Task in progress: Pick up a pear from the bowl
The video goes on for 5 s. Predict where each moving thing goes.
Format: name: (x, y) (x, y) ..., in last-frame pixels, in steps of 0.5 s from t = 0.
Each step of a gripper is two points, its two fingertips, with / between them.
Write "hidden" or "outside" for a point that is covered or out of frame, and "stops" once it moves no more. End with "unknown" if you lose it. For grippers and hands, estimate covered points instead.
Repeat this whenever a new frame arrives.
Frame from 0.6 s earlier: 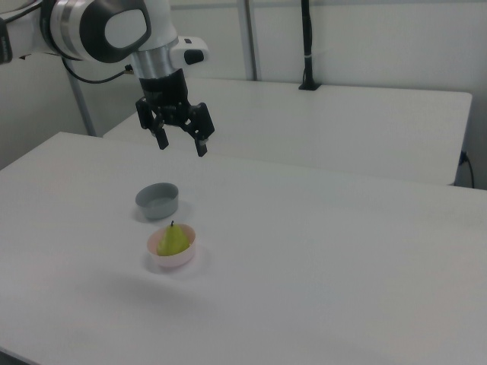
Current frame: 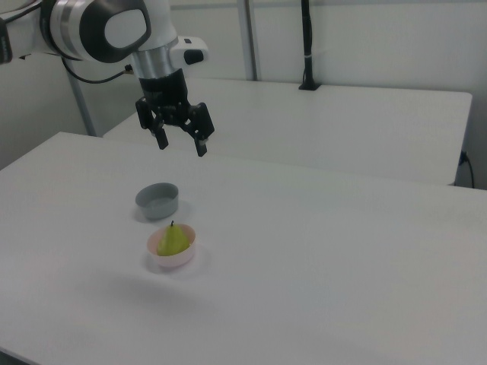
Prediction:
green pear: (174, 243) (174, 243) (174, 243) (174, 243) (174, 243) (174, 243) (173, 242) (172, 238) (171, 235) (175, 231) (205, 227)
gripper: (202, 154)/(167, 148) (202, 154)/(167, 148) (204, 155)/(166, 151) (197, 174)/(157, 173) (192, 200)/(154, 200) (186, 219)/(151, 219) (187, 233)/(153, 233) (186, 241)/(162, 242) (186, 241)/(162, 241) (182, 226)/(157, 227) (195, 197)/(170, 197)

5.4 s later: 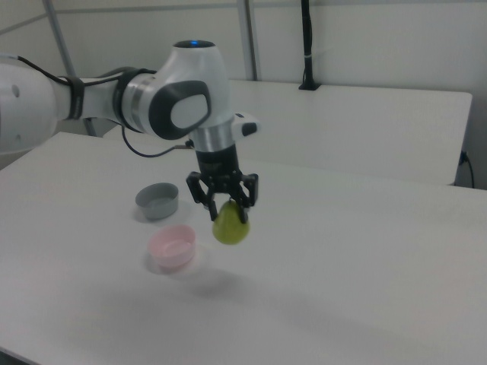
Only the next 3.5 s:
green pear: (231, 223) (246, 240) (261, 258) (277, 275) stops
gripper: (244, 220)/(217, 219) (284, 258)/(257, 256) (290, 273)/(264, 270) (297, 268)/(259, 264) (297, 226)/(259, 222) (223, 162)/(186, 157) (185, 149)/(149, 143) (191, 154)/(156, 149)

